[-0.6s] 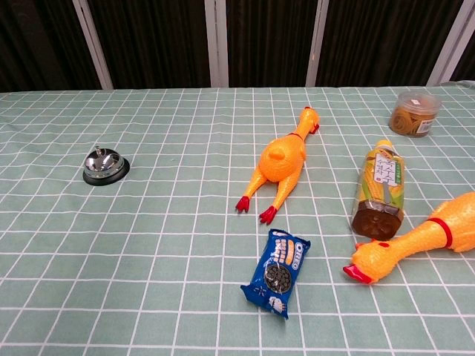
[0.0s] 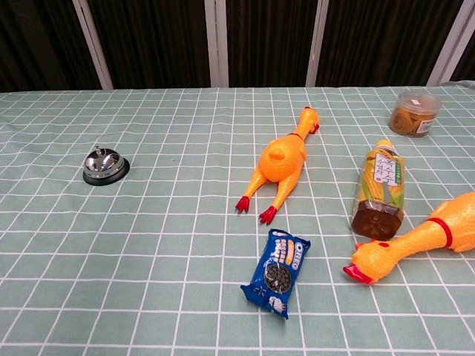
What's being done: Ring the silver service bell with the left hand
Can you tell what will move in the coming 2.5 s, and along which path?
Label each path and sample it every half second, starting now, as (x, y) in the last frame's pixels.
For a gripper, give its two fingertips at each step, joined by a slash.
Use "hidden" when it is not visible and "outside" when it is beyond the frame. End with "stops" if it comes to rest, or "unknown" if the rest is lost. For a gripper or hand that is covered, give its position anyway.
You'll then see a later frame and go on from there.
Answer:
left gripper: outside (79, 118)/(39, 158) (112, 135)/(80, 171) (105, 144)/(73, 184) (107, 124)/(78, 163) (80, 87)/(51, 152)

